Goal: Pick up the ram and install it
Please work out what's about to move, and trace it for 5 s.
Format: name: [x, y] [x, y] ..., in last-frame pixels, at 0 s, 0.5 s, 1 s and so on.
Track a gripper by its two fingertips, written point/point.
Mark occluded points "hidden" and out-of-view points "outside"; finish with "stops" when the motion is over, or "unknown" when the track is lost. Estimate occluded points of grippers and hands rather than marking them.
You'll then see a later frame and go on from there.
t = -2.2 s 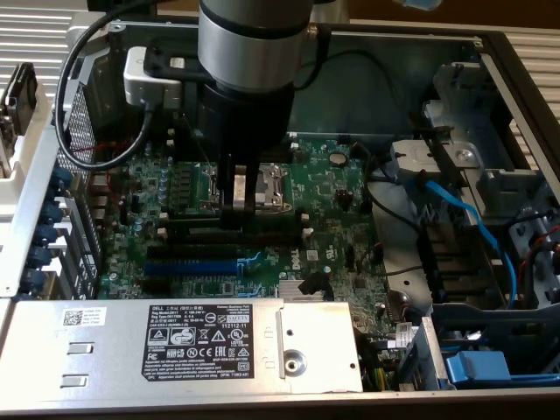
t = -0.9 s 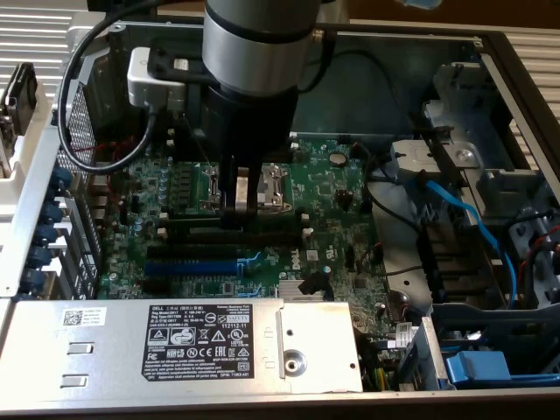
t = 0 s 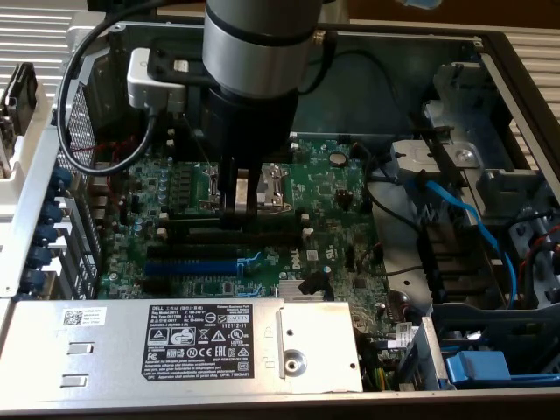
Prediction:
green RAM stick: [235, 225] [235, 223] [235, 220] [237, 216] [237, 213] [236, 210] stops
gripper: [228, 223]/[228, 225] [228, 222]/[228, 224] [228, 215]/[228, 217] [231, 211]/[231, 213] [233, 207]/[233, 209] stops

